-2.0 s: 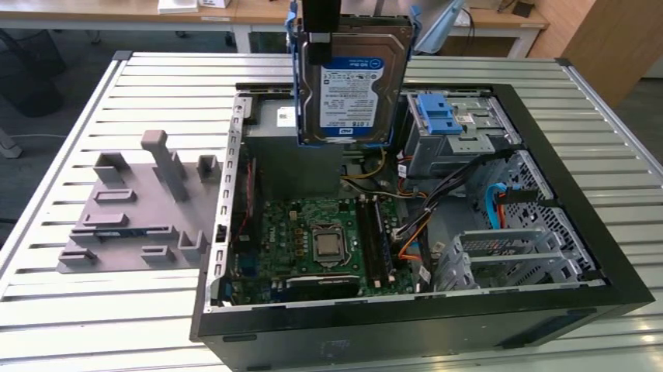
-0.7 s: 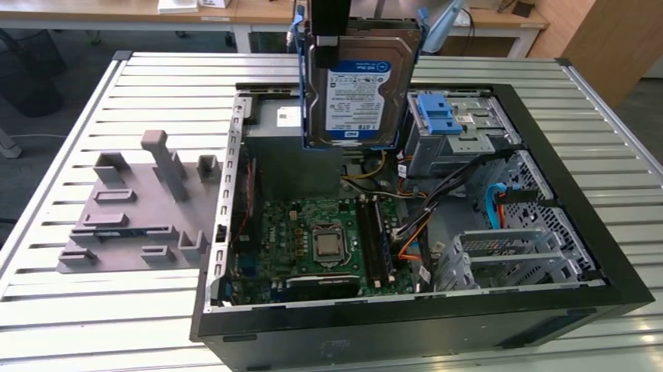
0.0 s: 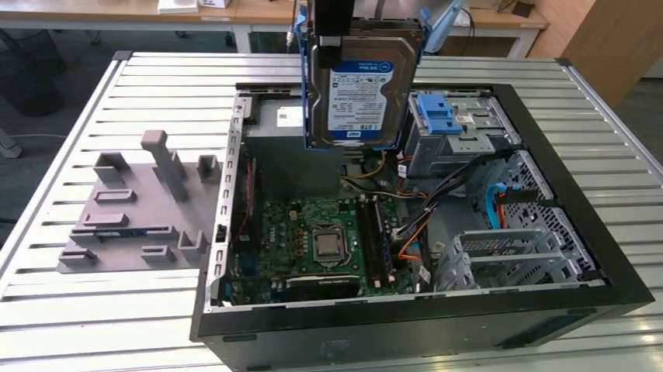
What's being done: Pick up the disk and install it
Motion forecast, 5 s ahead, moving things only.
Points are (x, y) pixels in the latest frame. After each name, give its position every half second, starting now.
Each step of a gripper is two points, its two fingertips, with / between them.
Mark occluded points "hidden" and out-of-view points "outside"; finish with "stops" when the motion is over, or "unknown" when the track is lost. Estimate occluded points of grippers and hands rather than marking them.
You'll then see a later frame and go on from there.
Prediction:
hard drive in blue caddy: (360, 86) (362, 86) (364, 86) (364, 91) (366, 96) (368, 99) (377, 101) (385, 106) (386, 116) (388, 124) (391, 132)
gripper: (330, 51)/(331, 67) (331, 51)/(332, 67) (333, 52)/(334, 68) (333, 57)/(335, 73) (334, 61)/(336, 77) (336, 63)/(338, 80) (349, 63)/(352, 80) (352, 68)/(355, 86) (354, 78)/(357, 97) (355, 85)/(358, 105) (359, 92)/(362, 112)

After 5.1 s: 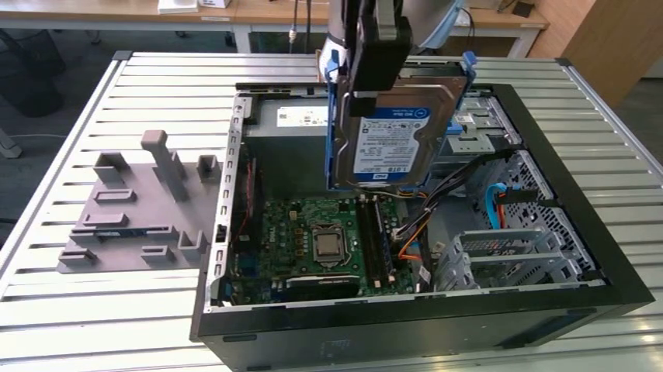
hard drive in blue caddy: (392, 133) (401, 138) (410, 142) (419, 146) (429, 152) (439, 160) (450, 168) (460, 176) (468, 183) (475, 186) (484, 190)
gripper: (360, 93)/(364, 113) (374, 95)/(378, 115) (387, 96)/(392, 116) (389, 101)/(394, 122) (392, 116)/(398, 138) (402, 124)/(408, 147) (420, 127)/(427, 150) (431, 133)/(439, 156) (436, 143)/(444, 167) (445, 145)/(453, 170) (452, 151)/(462, 177)

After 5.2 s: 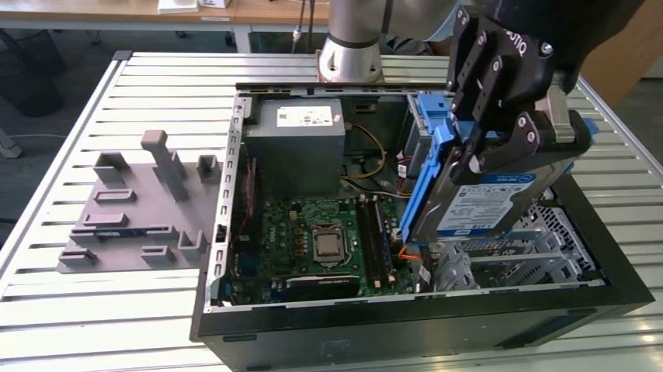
hard drive in blue caddy: (487, 192) (491, 193) (494, 194) (498, 195) (502, 196) (507, 196) (509, 197) (510, 198) (515, 199) (521, 199) (528, 200)
gripper: (456, 152)/(465, 177) (461, 152)/(471, 178) (461, 152)/(471, 178) (462, 154)/(472, 179) (469, 155)/(479, 180) (479, 155)/(489, 181) (479, 155)/(490, 181) (479, 156)/(490, 181) (482, 158)/(493, 184) (492, 159)/(504, 184) (500, 159)/(512, 184)

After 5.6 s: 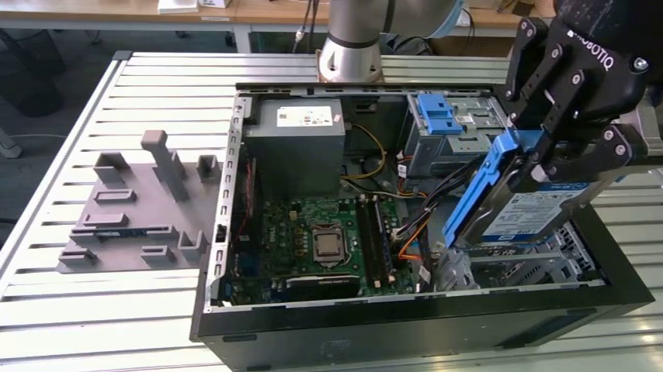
hard drive in blue caddy: (536, 200) (539, 201) (543, 201) (547, 201) (551, 201) (552, 203) (551, 205) (551, 207) (551, 209) stops
gripper: (510, 159)/(523, 184) (509, 158)/(522, 183) (511, 158)/(523, 184) (520, 159)/(533, 185) (529, 161)/(542, 186) (530, 162)/(543, 187) (530, 164)/(543, 189) (531, 166)/(544, 191) (530, 168)/(543, 193) stops

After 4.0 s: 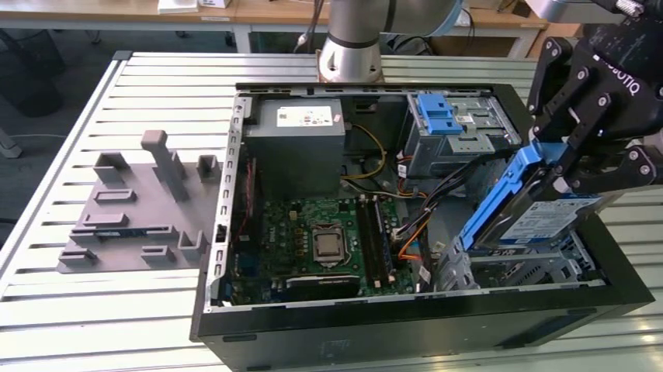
hard drive in blue caddy: (551, 209) (550, 211) (549, 212) (546, 216) (543, 220) (541, 222) (539, 224) (536, 227) (533, 230) (529, 234) (521, 241)
gripper: (530, 168)/(543, 193) (530, 170)/(542, 194) (528, 172)/(540, 197) (526, 175)/(538, 200) (523, 178)/(535, 203) (521, 181)/(533, 205) (519, 184)/(531, 208) (517, 187)/(529, 211) (515, 191)/(526, 215) (512, 194)/(523, 218) (510, 198)/(520, 221)

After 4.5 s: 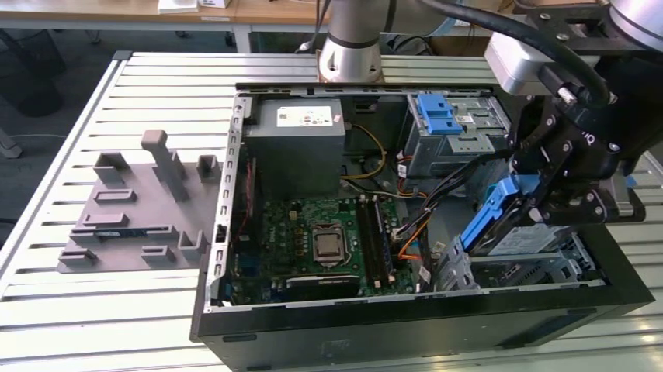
hard drive in blue caddy: (529, 234) (521, 241) (513, 249) (505, 256) (496, 264) stops
gripper: (512, 194)/(523, 218) (510, 198)/(520, 221) (507, 201)/(518, 225) (507, 202)/(517, 226) (506, 202)/(517, 226) (505, 199)/(518, 229) (508, 207)/(514, 222) (511, 214)/(511, 215) stops

